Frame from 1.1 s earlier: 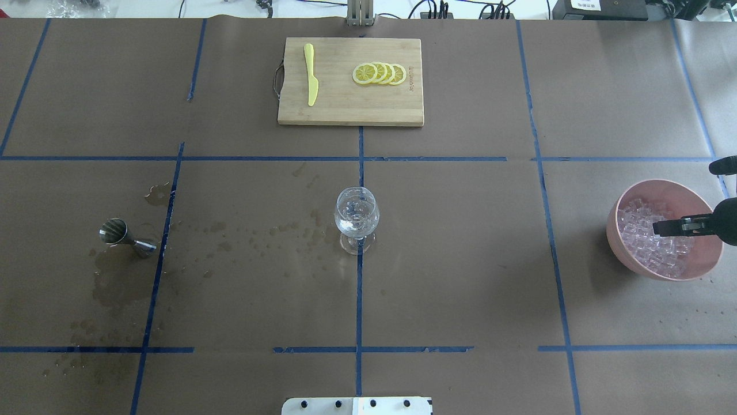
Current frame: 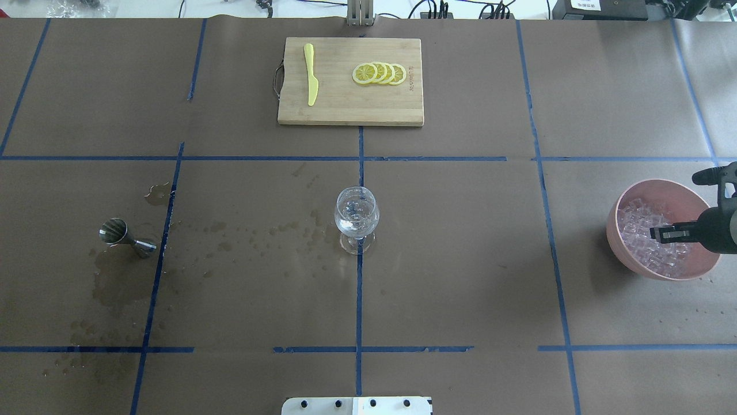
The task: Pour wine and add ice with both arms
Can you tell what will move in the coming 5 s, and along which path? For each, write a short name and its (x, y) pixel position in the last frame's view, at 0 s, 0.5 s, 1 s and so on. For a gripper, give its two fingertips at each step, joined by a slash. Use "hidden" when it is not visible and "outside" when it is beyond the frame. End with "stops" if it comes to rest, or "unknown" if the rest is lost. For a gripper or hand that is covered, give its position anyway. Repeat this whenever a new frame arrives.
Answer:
clear ice cube: (654, 234) (637, 213) (561, 181) hidden hidden hidden hidden hidden (357, 213) stops
robot's right gripper: (651, 229)/(662, 227) (640, 210)/(651, 208) (571, 173)/(583, 172) (447, 172)/(460, 173) (368, 187)/(382, 189) (354, 200)/(367, 201) (344, 200)/(374, 202) (341, 194)/(382, 197) (389, 152)/(445, 151) (538, 107)/(590, 95) (705, 114)/outside

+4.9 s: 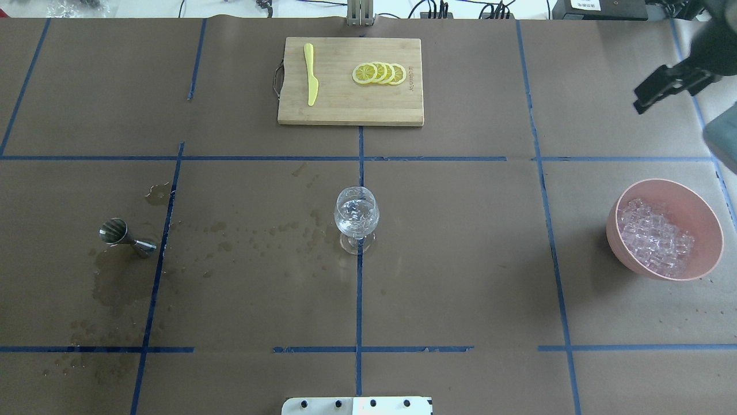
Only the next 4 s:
robot's right gripper: (674, 108)/(722, 91) outside outside outside outside outside outside outside outside

